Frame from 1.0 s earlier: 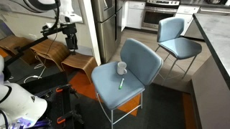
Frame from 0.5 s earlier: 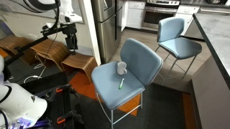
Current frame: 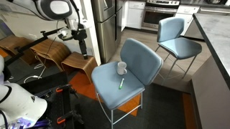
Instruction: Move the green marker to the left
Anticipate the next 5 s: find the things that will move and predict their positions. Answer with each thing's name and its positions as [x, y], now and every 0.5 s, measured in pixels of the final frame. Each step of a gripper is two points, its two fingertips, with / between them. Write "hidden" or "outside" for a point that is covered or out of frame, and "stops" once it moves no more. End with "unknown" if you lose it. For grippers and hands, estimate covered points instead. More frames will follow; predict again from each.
green marker: [121, 83] [121, 83] [121, 83] [121, 83] [121, 83] [121, 83] [121, 83] [120, 83] [115, 80] [111, 80] [111, 81]
gripper: [87, 59]/[86, 53] [111, 71]/[104, 66] [121, 74]/[112, 72] [123, 78]/[115, 76] [126, 80]/[117, 78] [125, 81]/[121, 80] [124, 81]/[122, 81] [122, 81]/[121, 81] [117, 79]/[116, 78] [114, 78]/[112, 77] [114, 79]/[112, 78]

